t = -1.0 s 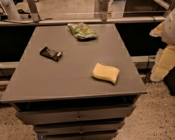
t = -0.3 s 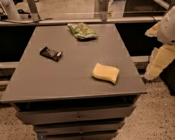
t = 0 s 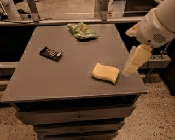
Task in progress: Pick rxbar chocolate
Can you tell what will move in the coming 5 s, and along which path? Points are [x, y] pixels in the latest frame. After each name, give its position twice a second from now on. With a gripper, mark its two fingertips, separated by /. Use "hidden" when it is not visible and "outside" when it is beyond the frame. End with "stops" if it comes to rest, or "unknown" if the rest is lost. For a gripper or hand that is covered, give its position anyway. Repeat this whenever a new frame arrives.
robot gripper: [125, 74]/[126, 33] [89, 68]/[94, 30] [72, 66]/[80, 29] [65, 65]/[74, 29] [56, 64]/[67, 33] [52, 64]/[64, 36] [49, 65]/[63, 39] [48, 61]/[58, 44] [49, 55]/[53, 48] [49, 54]/[52, 49] [49, 54]/[51, 49]

